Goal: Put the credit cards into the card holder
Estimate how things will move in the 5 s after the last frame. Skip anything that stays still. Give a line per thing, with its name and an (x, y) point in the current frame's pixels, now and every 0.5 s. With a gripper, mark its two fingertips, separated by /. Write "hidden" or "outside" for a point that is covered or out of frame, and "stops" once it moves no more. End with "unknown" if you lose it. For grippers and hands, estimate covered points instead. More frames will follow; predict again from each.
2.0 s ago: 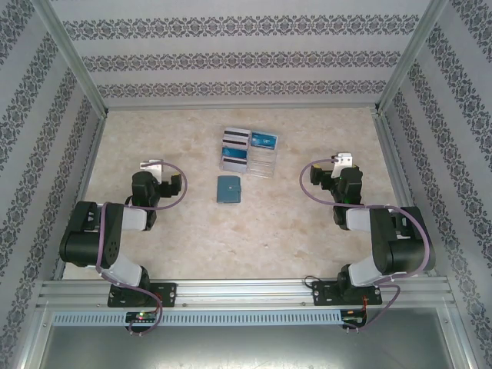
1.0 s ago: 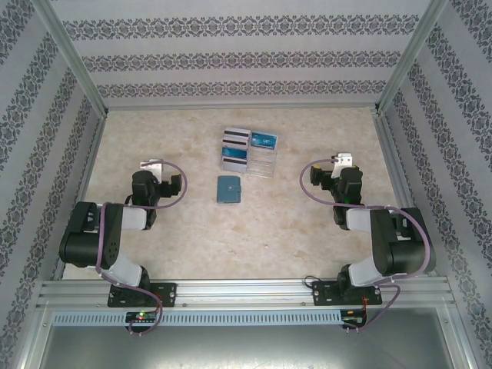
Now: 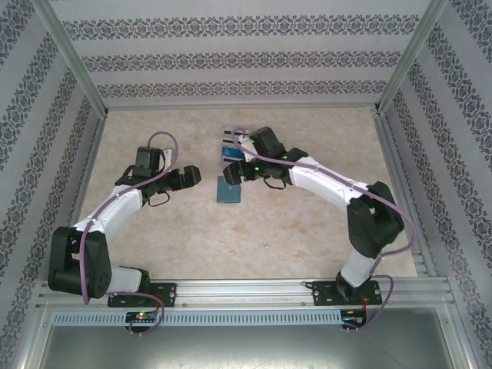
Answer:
robot's left gripper: (177, 181)/(198, 176) (182, 193)/(204, 185) (180, 193)/(202, 184) (181, 192)/(203, 183) (182, 192)/(204, 183) (191, 191)/(206, 185) (202, 186)/(210, 183) (189, 183)/(197, 179) (189, 186)/(197, 182) (190, 186)/(198, 182) (200, 187)/(208, 183)
robot's right gripper: (228, 175)/(246, 169) (225, 185)/(234, 179) (228, 187)/(234, 182) (228, 191)/(235, 186) (229, 193)/(233, 189) (230, 191)/(230, 190) (227, 193)/(231, 190) (223, 187)/(229, 182) (227, 193)/(233, 187) (227, 192)/(227, 192) (226, 188)/(227, 188)

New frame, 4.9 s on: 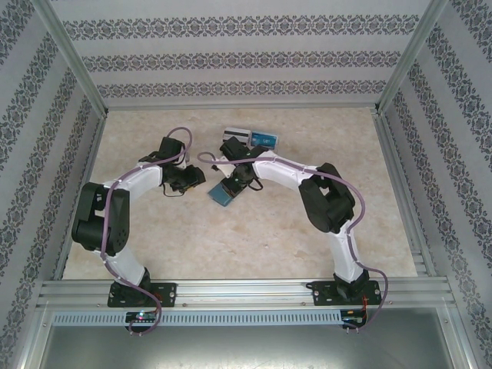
robot's left gripper: (195, 186)/(203, 182) (207, 196)/(214, 193) (206, 196)/(214, 193) (198, 190)/(206, 186) (188, 185)/(197, 180) (188, 186)/(197, 181) (192, 188)/(201, 182) (206, 195)/(215, 190) (206, 197)/(215, 191) (201, 199)/(212, 191) (187, 192)/(197, 183)
robot's right gripper: (229, 191)/(229, 191) (225, 188)/(225, 188) (225, 184)/(227, 183) (220, 178)/(227, 173) (224, 193)/(231, 186) (225, 190)/(228, 187) (226, 189)/(226, 188) (223, 194)/(224, 193) (220, 180)/(220, 180) (224, 180)/(231, 177) (220, 201)/(229, 193)

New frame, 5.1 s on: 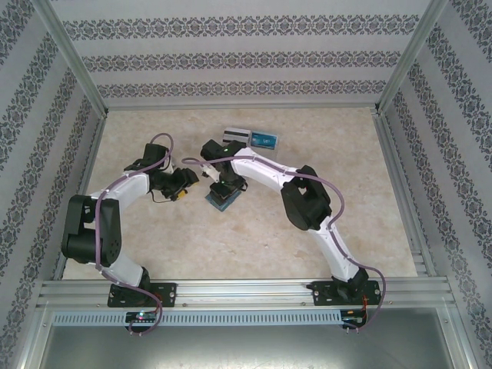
teal card holder wallet: (223, 195) (223, 195) (222, 195) (221, 198) (219, 187) (216, 178) (214, 172) (212, 168) (207, 168) (205, 170) (204, 171)
robot's left gripper: (187, 192)/(197, 183) (186, 193)/(197, 184) (186, 195)/(196, 186) (188, 195)/(198, 186) (203, 187)/(211, 176) (212, 179)/(217, 167) (216, 173)/(217, 171) (211, 169)/(212, 165) (208, 167)/(209, 164) (207, 170)/(209, 167) (204, 171)/(208, 161)
robot's right gripper: (222, 201)/(231, 194) (222, 197)/(231, 189) (223, 199)/(229, 193) (226, 198)/(226, 197) (225, 184)/(225, 184) (220, 179)/(220, 179) (219, 173)/(220, 173) (224, 163)/(225, 163) (213, 164)/(219, 162) (211, 171)/(211, 171) (212, 175)/(213, 175)

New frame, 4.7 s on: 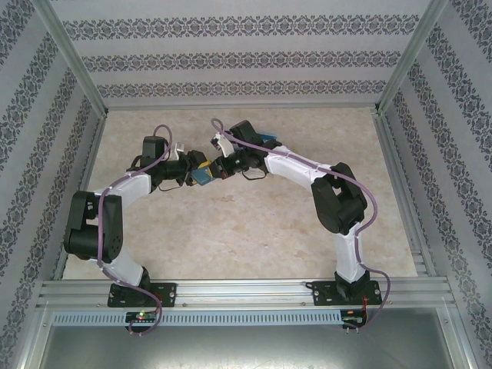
robot's left gripper: (206, 173)/(210, 162) (202, 166)/(204, 161) (201, 163)/(202, 161) (202, 164)/(202, 163) (201, 167)/(202, 166) (196, 163)/(197, 162) (202, 160)/(203, 159) (203, 164)/(204, 163) (206, 163)/(207, 162) (204, 163)/(205, 162) (206, 172)/(206, 171)
robot's right gripper: (210, 173)/(210, 173) (213, 174)/(213, 174) (205, 169)/(211, 167) (205, 172)/(210, 170) (209, 175)/(209, 174) (214, 180)/(217, 179) (206, 172)/(213, 170) (210, 175)/(210, 175) (213, 174)/(213, 173) (214, 170)/(215, 170) (234, 165)/(234, 165)

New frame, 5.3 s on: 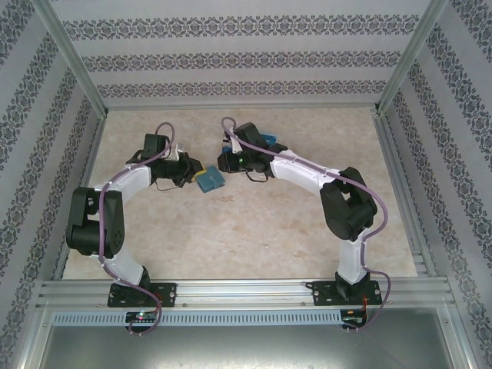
teal card holder wallet: (209, 179) (211, 173) (213, 176) (210, 178) (210, 181) (210, 186) (210, 192) stops
robot's left gripper: (205, 172)/(206, 171) (207, 164)/(208, 163) (211, 169)/(212, 168) (209, 170)/(211, 169) (208, 171)/(210, 170) (202, 189)/(203, 188) (203, 188)/(203, 187) (202, 186)/(203, 185) (200, 193)/(206, 182) (196, 202)/(204, 191) (192, 204)/(202, 193)
robot's right gripper: (221, 164)/(227, 163) (210, 173)/(218, 171) (216, 176)/(216, 176) (214, 178)/(214, 178) (197, 180)/(197, 180) (220, 177)/(227, 177) (209, 183)/(216, 183) (215, 197)/(222, 198) (218, 195)/(227, 195) (211, 201)/(226, 199) (225, 193)/(227, 193)

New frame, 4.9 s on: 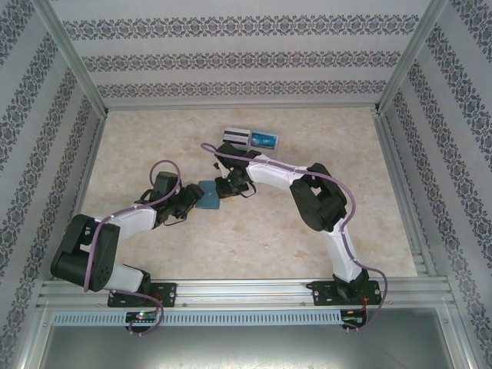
teal card holder wallet: (208, 194) (220, 188) (221, 194) (234, 192) (235, 194) (232, 195) stops
robot's left gripper: (193, 205)/(202, 194) (196, 188)/(208, 180) (204, 193)/(214, 185) (205, 194)/(215, 187) (211, 192)/(220, 185) (214, 193)/(221, 186) (213, 195)/(221, 188) (208, 187)/(216, 180) (201, 177)/(209, 170) (207, 168)/(215, 161) (212, 162)/(220, 155)
robot's right gripper: (222, 195)/(226, 194) (230, 180)/(230, 180) (233, 181)/(233, 181) (257, 193)/(258, 194) (259, 196)/(259, 196) (256, 196)/(262, 196) (263, 177)/(272, 177) (235, 171)/(243, 171) (255, 152)/(264, 152) (260, 143)/(274, 141) (269, 132)/(284, 124)

